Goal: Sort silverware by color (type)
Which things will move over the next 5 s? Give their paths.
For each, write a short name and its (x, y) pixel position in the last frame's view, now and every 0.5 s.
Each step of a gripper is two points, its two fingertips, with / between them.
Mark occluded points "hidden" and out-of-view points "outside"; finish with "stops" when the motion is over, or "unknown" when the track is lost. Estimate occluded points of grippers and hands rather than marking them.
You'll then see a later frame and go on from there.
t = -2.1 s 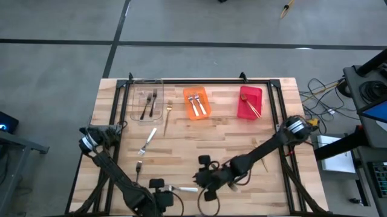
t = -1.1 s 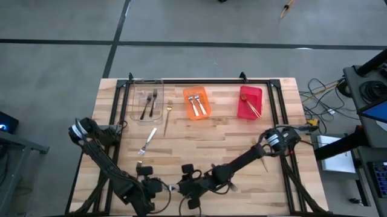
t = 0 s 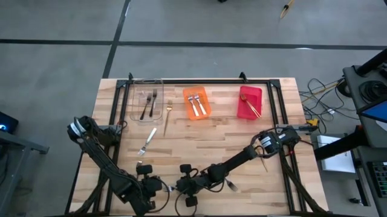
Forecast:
silver fork: (181, 189) (187, 181) (194, 173) (194, 172) (193, 173) (192, 173) (190, 174) (187, 174) (186, 174) (190, 170) (195, 149)
robot's left gripper: (158, 186)/(158, 189) (170, 176)/(170, 179) (176, 146)/(176, 149) (182, 166)/(182, 168) (183, 180)/(183, 182) (180, 179)/(180, 181) (178, 178)/(179, 180) (177, 177)/(177, 179) (176, 176)/(177, 178) (179, 174)/(179, 176) (174, 137)/(175, 139)
robot's right gripper: (179, 188)/(179, 186) (183, 180)/(183, 180) (190, 169)/(190, 169) (198, 169)/(198, 169) (197, 172)/(197, 171) (190, 178)/(188, 171) (192, 176)/(190, 168) (192, 176)/(190, 170) (190, 174)/(190, 172) (188, 172)/(188, 170) (188, 153)/(188, 152)

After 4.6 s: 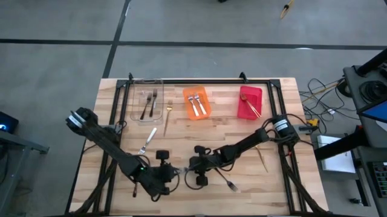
silver fork: (190, 169) (196, 145) (200, 118) (199, 100) (195, 91) (192, 93) hidden hidden hidden (194, 98) (196, 98)
robot's left gripper: (180, 171)/(180, 173) (172, 131)/(173, 133) (167, 115)/(168, 117) (164, 111)/(165, 113) stops
robot's right gripper: (188, 169)/(188, 168) (188, 147)/(189, 146) (190, 114)/(191, 113) (195, 93)/(196, 93) (194, 85)/(195, 84) (189, 84)/(190, 84) (194, 92)/(195, 92) stops

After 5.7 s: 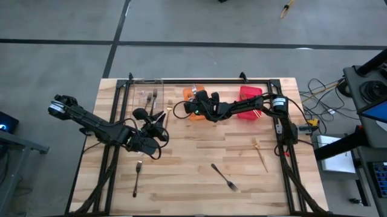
robot's left gripper: (164, 111)/(165, 112) (164, 111)/(165, 113) (164, 111)/(165, 112) (164, 111)/(165, 112) (164, 111)/(165, 112) (164, 111)/(165, 112) (164, 111)/(165, 113) (166, 109)/(168, 111) (178, 123)/(179, 125) (182, 150)/(182, 152) (153, 172)/(154, 173)
robot's right gripper: (196, 95)/(197, 94) (196, 95)/(197, 94) (196, 95)/(197, 94) (195, 95)/(197, 94) (195, 95)/(197, 94) (195, 95)/(198, 94) (195, 105)/(196, 103) (213, 112)/(213, 111) (221, 126)/(221, 126) (225, 128)/(225, 128) (224, 128)/(224, 128)

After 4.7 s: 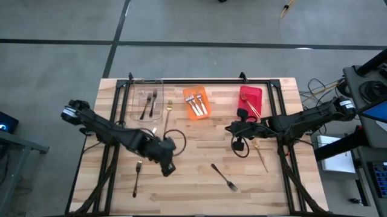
black fork: (137, 179) (137, 179) (137, 179) (137, 179) (137, 179) (137, 179) (136, 179) hidden hidden hidden (208, 138)
robot's left gripper: (172, 160)/(173, 162) (145, 175)/(146, 177) (139, 172)/(142, 174) (133, 171)/(139, 173) (136, 170)/(141, 172) (137, 170)/(142, 172) (140, 172)/(141, 172) (155, 169)/(155, 169) (185, 153)/(185, 153) (207, 146)/(207, 146) (213, 142)/(213, 142)
robot's right gripper: (225, 129)/(225, 128) (224, 129)/(224, 128) (223, 128)/(223, 128) (222, 128)/(222, 128) (222, 128)/(222, 128) (222, 128)/(222, 128) (222, 128)/(222, 128) (221, 130)/(221, 130) (221, 131)/(221, 130) (218, 133)/(218, 133) (223, 135)/(223, 135)

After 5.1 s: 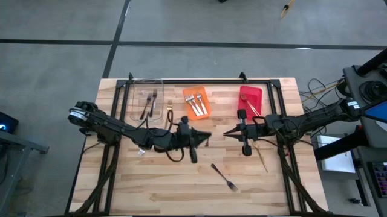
black fork: (208, 138) (209, 134) (210, 132) (212, 131) (214, 130) (214, 130) (214, 129) (215, 127) (215, 126) (216, 123) (218, 119)
robot's left gripper: (211, 134)/(211, 134) (211, 128)/(211, 128) (212, 128)/(212, 128) (214, 126)/(214, 126) (214, 124)/(214, 124) (214, 123)/(214, 123) (215, 123)/(215, 123) (216, 124)/(216, 124) (212, 118)/(215, 122) (209, 114)/(214, 120) (215, 112)/(220, 118)
robot's right gripper: (223, 135)/(223, 134) (222, 131)/(222, 130) (222, 132)/(222, 128) (218, 140)/(217, 131) (215, 140)/(214, 132) (215, 139)/(214, 134) (215, 137)/(214, 133) (214, 134)/(214, 133) (214, 131)/(214, 131) (216, 121)/(216, 121) (217, 119)/(217, 118)

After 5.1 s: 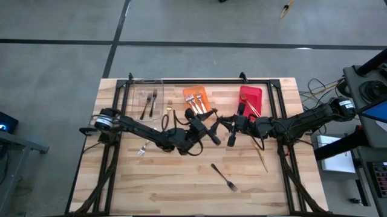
black fork: (218, 119) (218, 118) (218, 118) (217, 118) (211, 111) (193, 100) (168, 100) (149, 100) (150, 102) stops
robot's left gripper: (216, 109)/(222, 115) (217, 109)/(223, 113) (217, 109)/(220, 112) (219, 111)/(219, 111) (212, 107)/(213, 107) (194, 89)/(194, 89) (193, 66)/(193, 66) (153, 83)/(153, 83) (154, 92)/(154, 92) (155, 96)/(155, 96) (151, 99)/(151, 99)
robot's right gripper: (217, 119)/(217, 118) (217, 119)/(217, 119) (217, 119)/(217, 119) (217, 119)/(217, 119) (217, 118)/(220, 113) (217, 118)/(220, 112) (217, 117)/(220, 112) (219, 111)/(222, 106) stops

